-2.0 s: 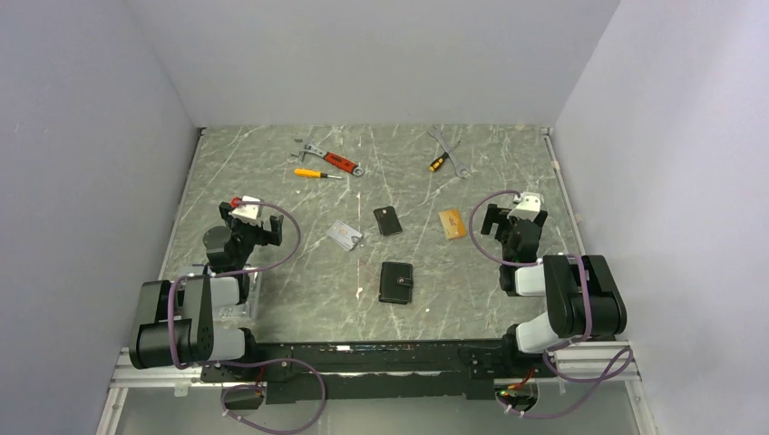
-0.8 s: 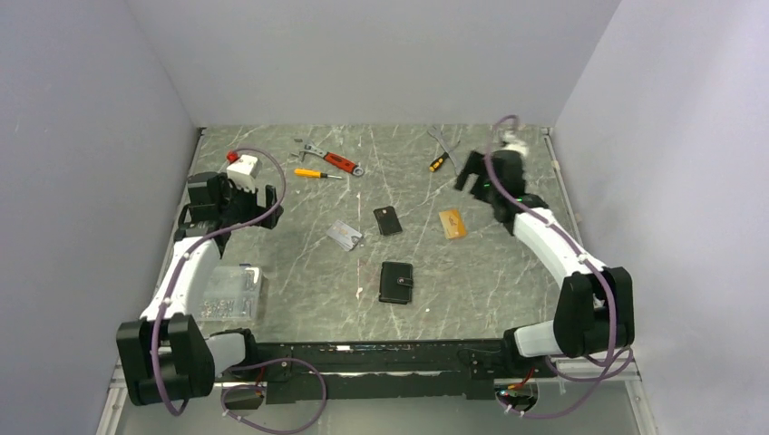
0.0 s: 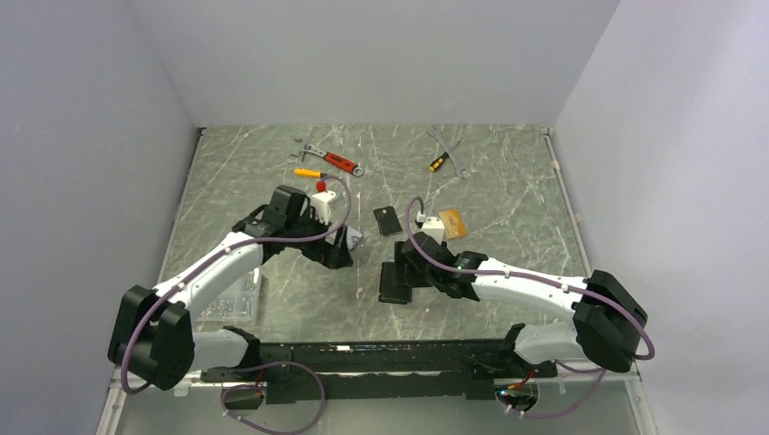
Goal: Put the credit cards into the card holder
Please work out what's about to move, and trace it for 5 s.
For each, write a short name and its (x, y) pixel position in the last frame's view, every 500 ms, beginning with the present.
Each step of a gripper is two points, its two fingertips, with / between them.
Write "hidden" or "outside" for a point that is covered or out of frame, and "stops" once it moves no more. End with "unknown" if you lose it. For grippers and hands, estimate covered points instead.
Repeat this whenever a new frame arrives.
robot's left gripper: (330, 250)/(352, 262) (354, 271)/(374, 280) (369, 274)/(387, 282) (378, 271)/(394, 278) (376, 269)/(386, 272) (371, 271)/(384, 277) (375, 273)/(385, 279) (387, 283)/(388, 284) (383, 277)/(384, 277) (379, 267)/(380, 267) (376, 264)/(377, 264)
robot's right gripper: (395, 273)/(422, 273) (396, 279)/(413, 281) (400, 280)/(409, 282) (400, 282)/(404, 283) (394, 278)/(397, 280) (397, 281)/(399, 282) (398, 281)/(400, 283) (405, 279)/(416, 286) (415, 283)/(438, 285) (383, 267)/(407, 259) (383, 264)/(403, 257)

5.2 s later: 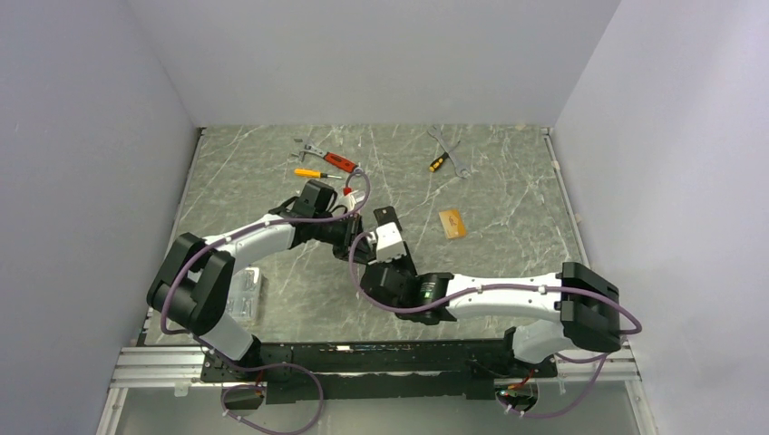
robot's left gripper: (377, 264)/(378, 264) (379, 262)/(380, 261) (380, 261)/(381, 260) (379, 262)/(380, 262) (380, 293)/(389, 292) (369, 258)/(385, 266) (318, 207)/(339, 216) (315, 224)/(336, 228) (321, 221)/(341, 228) (325, 222)/(340, 227) (317, 209)/(336, 223)
robot's right gripper: (384, 264)/(399, 258) (389, 261)/(390, 261) (396, 258)/(396, 258) (422, 259)/(422, 259) (448, 267)/(448, 267) (438, 240)/(470, 250) (393, 215)/(417, 218) (357, 225)/(374, 226) (350, 222)/(364, 224) (349, 226)/(368, 229) (347, 224)/(361, 227)

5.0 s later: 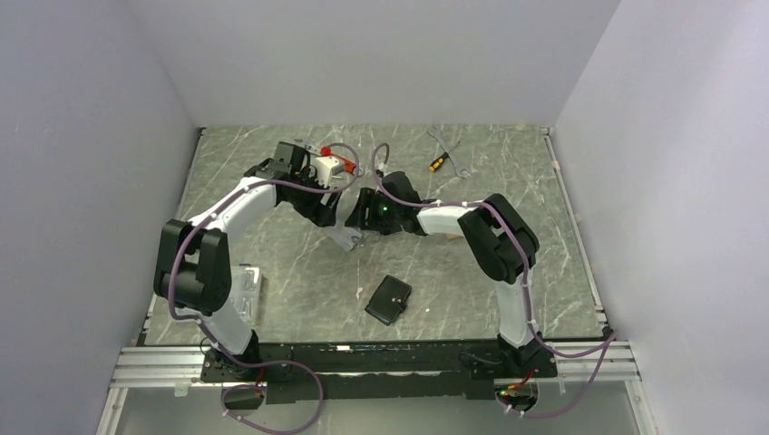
robot's left gripper: (317, 209)/(335, 223) (320, 218)/(332, 237) (307, 214)/(321, 232) (309, 219)/(323, 235) (310, 222)/(323, 236) (314, 224)/(327, 240) (315, 222)/(330, 240) (319, 221)/(333, 239) (322, 224)/(337, 243) (316, 212)/(332, 231) (323, 216)/(338, 235)
robot's right gripper: (347, 224)/(361, 227) (344, 226)/(356, 229) (340, 242)/(352, 245) (347, 222)/(359, 226) (335, 230)/(347, 234) (336, 233)/(346, 237) (340, 235)/(349, 239) stops

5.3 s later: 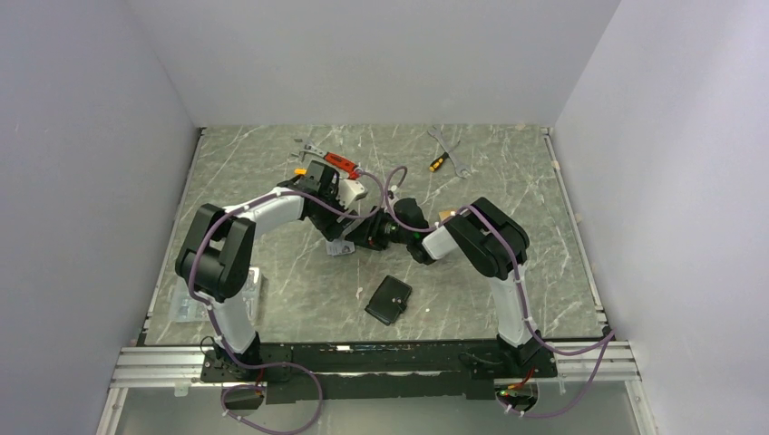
silver credit card: (342, 239) (342, 239) (345, 241) (350, 245) (347, 243) (343, 240) (338, 237) (341, 221) (337, 217) (331, 220) (328, 222)
robot's left gripper: (325, 216)/(340, 236) (325, 220)/(340, 240) (316, 217)/(332, 235) (320, 218)/(335, 237) (308, 211)/(325, 227) (309, 212)/(326, 227) (313, 208)/(330, 217) (323, 228)/(335, 228) (332, 226)/(335, 225) (329, 223)/(330, 223) (329, 224)/(329, 224)
robot's right gripper: (346, 239)/(351, 242) (350, 242)/(351, 243) (353, 243)/(353, 243) (358, 246)/(358, 246) (356, 245)/(356, 245) (345, 224)/(345, 224) (348, 235)/(348, 235) (343, 219)/(343, 219) (341, 218)/(341, 218) (337, 220)/(337, 221) (331, 219)/(333, 220)

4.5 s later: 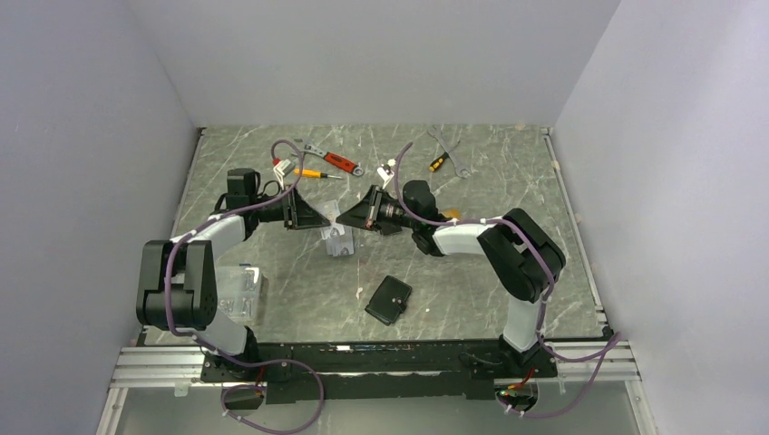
silver credit card: (330, 220) (328, 222) (327, 220) (330, 211) (338, 220) (346, 230) (374, 274) (405, 306) (415, 313) (417, 316) (422, 314)
robot's left gripper: (328, 223)/(329, 222) (329, 224)/(329, 224) (328, 225)/(328, 224) (327, 223)/(326, 223) (316, 219)/(315, 220) (303, 196)/(312, 209) (318, 222)/(334, 251) (339, 246)/(349, 279) (367, 273)/(372, 307) (385, 276)/(395, 309) (390, 283)/(403, 314)
robot's right gripper: (336, 220)/(336, 220) (330, 218)/(332, 219) (328, 214)/(328, 214) (331, 205)/(331, 205) (325, 219)/(325, 219) (345, 225)/(345, 225) (371, 266)/(371, 266) (404, 299)/(405, 299) (419, 304)/(419, 304) (423, 304)/(423, 304) (428, 305)/(429, 305)

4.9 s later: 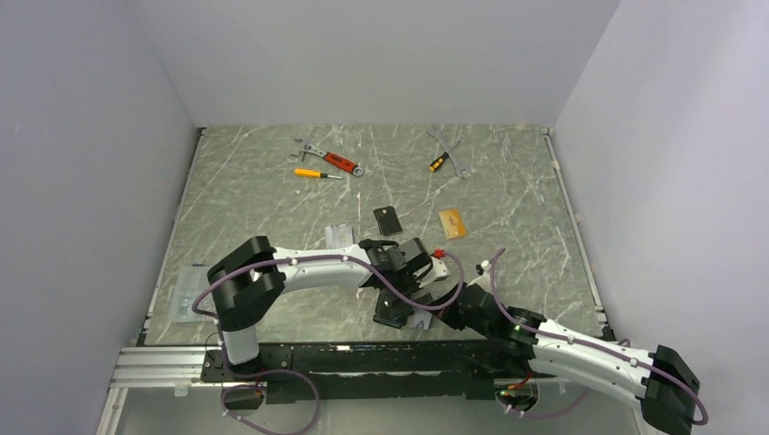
black card holder: (393, 305) (387, 303) (381, 302) (382, 302) (384, 303) (382, 302) (379, 300) (375, 300) (376, 298) (369, 297) (367, 296)
robot's left gripper: (390, 282)/(402, 313) (403, 278)/(417, 307) (390, 270)/(399, 301) (376, 259)/(386, 290) (389, 282)/(399, 310) (398, 281)/(406, 310) (389, 273)/(393, 302) (378, 270)/(383, 298) (367, 255)/(374, 283) (348, 258)/(356, 285) (343, 263)/(349, 288)

